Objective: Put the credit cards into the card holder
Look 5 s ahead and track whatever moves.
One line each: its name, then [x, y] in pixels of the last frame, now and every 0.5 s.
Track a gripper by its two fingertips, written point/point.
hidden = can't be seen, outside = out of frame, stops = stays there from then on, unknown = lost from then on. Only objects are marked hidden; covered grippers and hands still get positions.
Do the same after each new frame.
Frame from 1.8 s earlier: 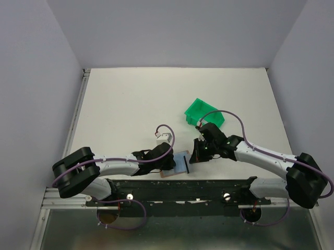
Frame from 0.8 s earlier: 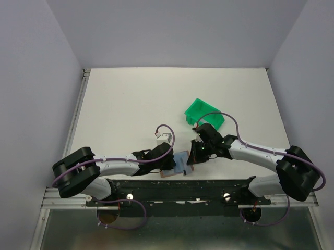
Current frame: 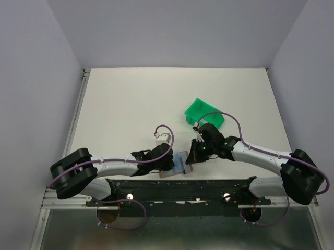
grey credit card with black stripe: [185, 165] [181, 164] [176, 164] [174, 164] [174, 163] [174, 163] [174, 164] [172, 165] [173, 162] stops
robot's left gripper: [174, 164]/[174, 164] [173, 162]/[173, 162] [169, 156]/[169, 156] [159, 160]/[159, 160] [156, 166]/[156, 166] [155, 167]/[155, 167] [156, 166]/[156, 166] stops
robot's right gripper: [186, 162]/[186, 162] [183, 162]/[183, 162] [178, 161]/[178, 161] [175, 165]/[175, 165] [176, 161]/[176, 161] [177, 162]/[177, 162] [176, 163]/[176, 163] [174, 162]/[174, 162] [175, 160]/[175, 160] stops

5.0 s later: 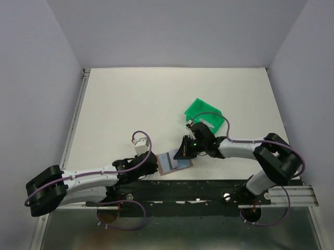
grey credit card with black stripe: [173, 160] [172, 161] [170, 162] [169, 163] [170, 162] [169, 163] [166, 164] stops
robot's right gripper: [175, 157]/[175, 157] [171, 159]/[171, 159] [168, 161]/[168, 161] [170, 161]/[171, 161] [172, 161]/[175, 161] [171, 163]/[174, 163] [168, 164]/[172, 164] [172, 163]/[176, 162] [172, 163]/[174, 163] [167, 163]/[170, 163] [174, 155]/[178, 154]

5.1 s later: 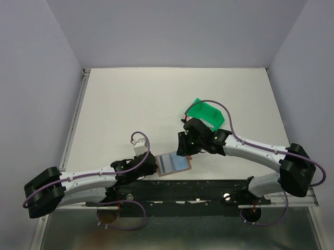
robot's left gripper: [157, 166]/[157, 166] [157, 166]/[157, 166] [157, 166]/[157, 166] [160, 165]/[160, 165] [160, 165]/[160, 165] [160, 165]/[160, 165] [160, 165]/[160, 165] [160, 165]/[160, 165] [157, 165]/[157, 165] [156, 163]/[156, 163] [160, 158]/[160, 158]
robot's right gripper: [178, 153]/[183, 152] [188, 156]/[195, 155] [193, 155]/[193, 154] [180, 152]/[180, 152] [159, 160]/[160, 160] [159, 154]/[162, 153] [174, 155]/[178, 155] [170, 160]/[175, 159] stops

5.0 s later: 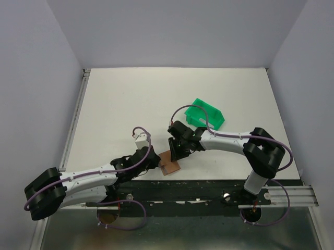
brown leather card holder: [169, 162] [169, 162] [169, 162] [169, 162] [168, 162] [168, 162] [169, 162] [169, 161] [176, 158] [196, 151] [207, 154]
robot's left gripper: [160, 158]/[160, 158] [165, 160]/[165, 160] [167, 161]/[167, 161] [165, 164]/[165, 164] [162, 166]/[162, 166] [162, 166]/[162, 166] [163, 166]/[163, 166] [163, 165]/[163, 165] [163, 165]/[163, 165] [159, 157]/[159, 157] [156, 160]/[156, 160]
robot's right gripper: [172, 160]/[176, 159] [172, 160]/[176, 159] [172, 160]/[176, 159] [172, 158]/[178, 156] [175, 158]/[183, 157] [169, 159]/[175, 158] [170, 160]/[176, 159] [171, 160]/[176, 160] [171, 160]/[172, 160] [192, 147]/[193, 147] [207, 151]/[208, 151]

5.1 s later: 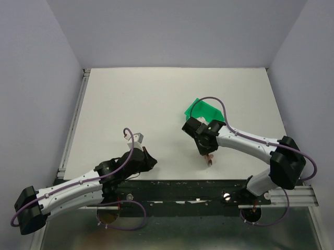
brown leather card holder: [207, 156] [194, 162] [193, 161] [193, 161] [193, 161] [191, 162] [182, 165] stops
robot's left gripper: [156, 161]/[156, 161] [156, 163]/[156, 163] [156, 165]/[156, 165] [157, 164]/[157, 164] [157, 163]/[157, 163] [156, 164]/[156, 164] [158, 163]/[158, 163] [166, 167]/[166, 167] [171, 166]/[171, 166] stops
robot's right gripper: [206, 153]/[207, 152] [182, 162]/[188, 160] [198, 153]/[208, 151] [202, 155]/[211, 154] [202, 154]/[205, 154] [200, 157]/[200, 157] [189, 159]/[189, 159] [188, 162]/[188, 162] [187, 162]/[187, 162] [187, 160]/[189, 160] [179, 157]/[183, 157]

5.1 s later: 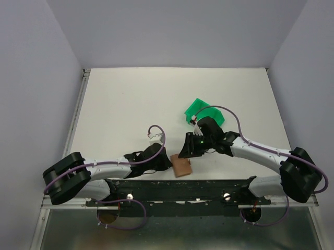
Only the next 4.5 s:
robot's right gripper: [179, 156]/[183, 156] [196, 155]/[197, 155] [189, 159]/[190, 159] [186, 161]/[187, 161] [185, 161]/[186, 161] stops

